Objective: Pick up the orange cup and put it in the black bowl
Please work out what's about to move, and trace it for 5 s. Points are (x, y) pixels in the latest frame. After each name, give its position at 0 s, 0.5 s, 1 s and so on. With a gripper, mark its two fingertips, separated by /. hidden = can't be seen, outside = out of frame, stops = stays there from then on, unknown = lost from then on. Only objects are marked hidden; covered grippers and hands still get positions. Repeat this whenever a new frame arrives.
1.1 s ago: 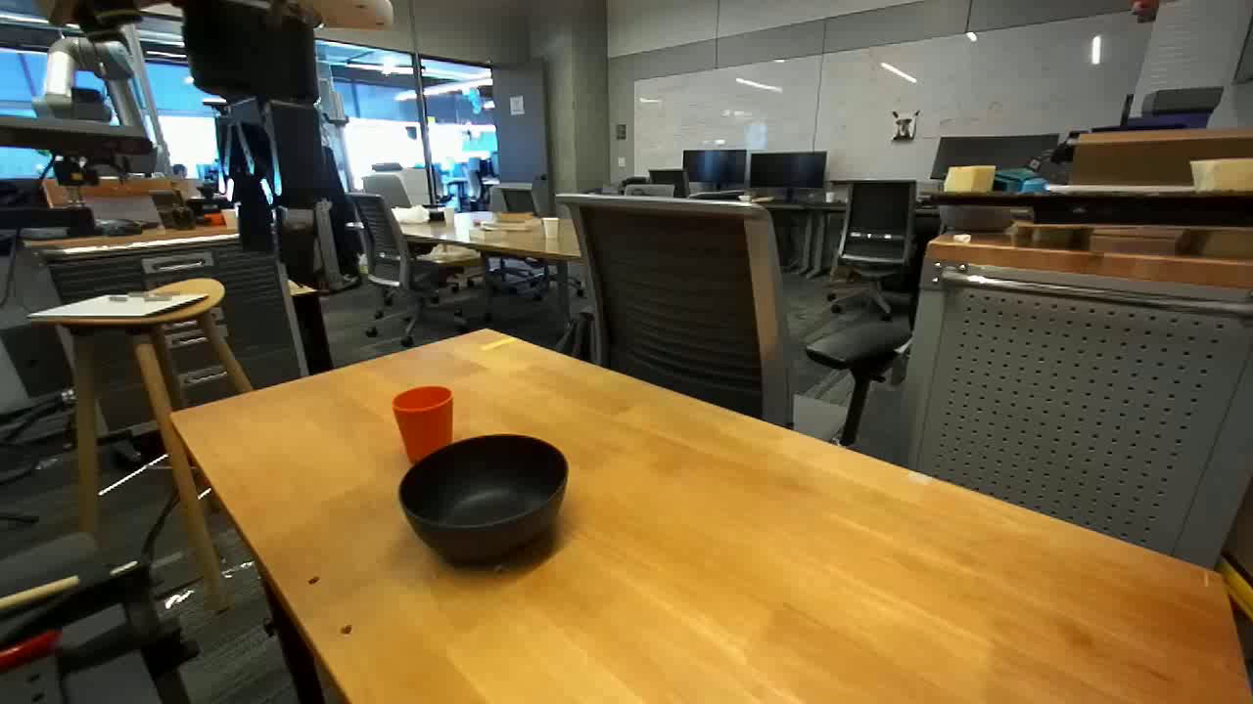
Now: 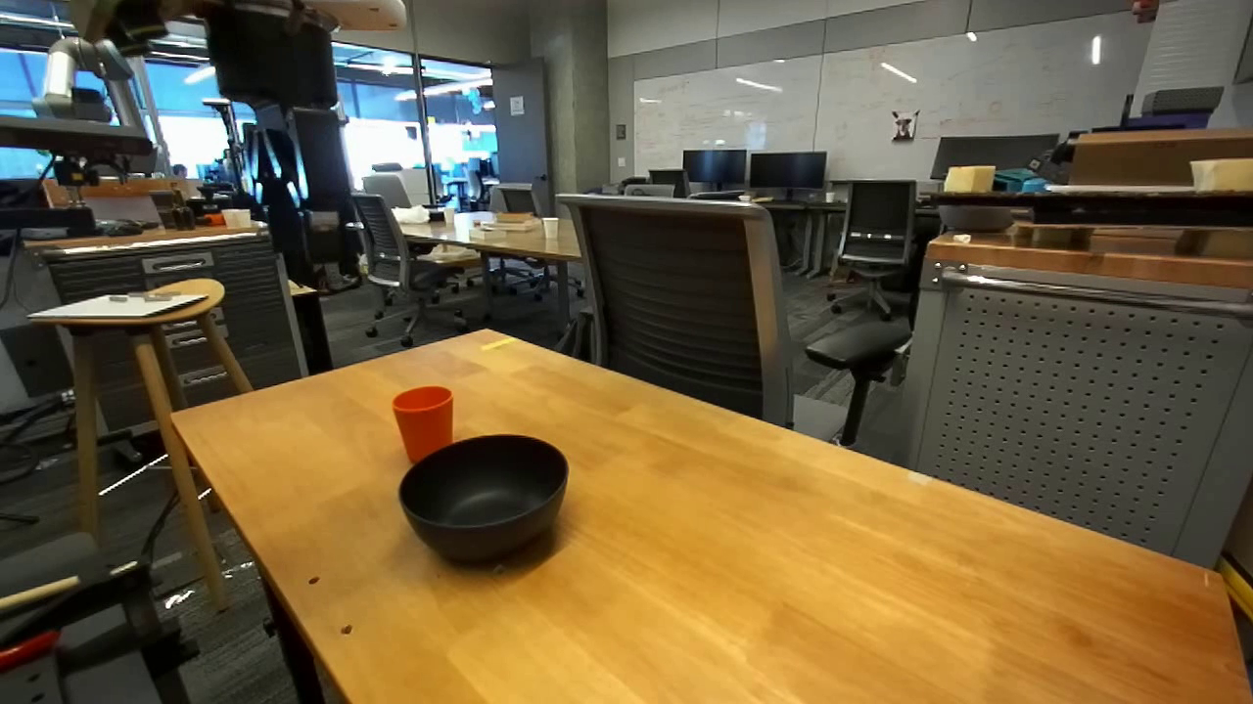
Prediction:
orange cup: (425, 424) (425, 424) (425, 424) (425, 424) (425, 424) (425, 424) (425, 426) (418, 426) (442, 399) (450, 406) (468, 449)
gripper: (330, 261)/(294, 254) (466, 288)/(424, 279) (511, 355)/(471, 336) (474, 377)/(441, 350) (432, 386)/(404, 356) (425, 408)/(395, 381) (441, 421)/(417, 404) (430, 430)/(425, 426) (450, 400)/(448, 399) (446, 386)/(446, 385) (459, 447)/(459, 445)

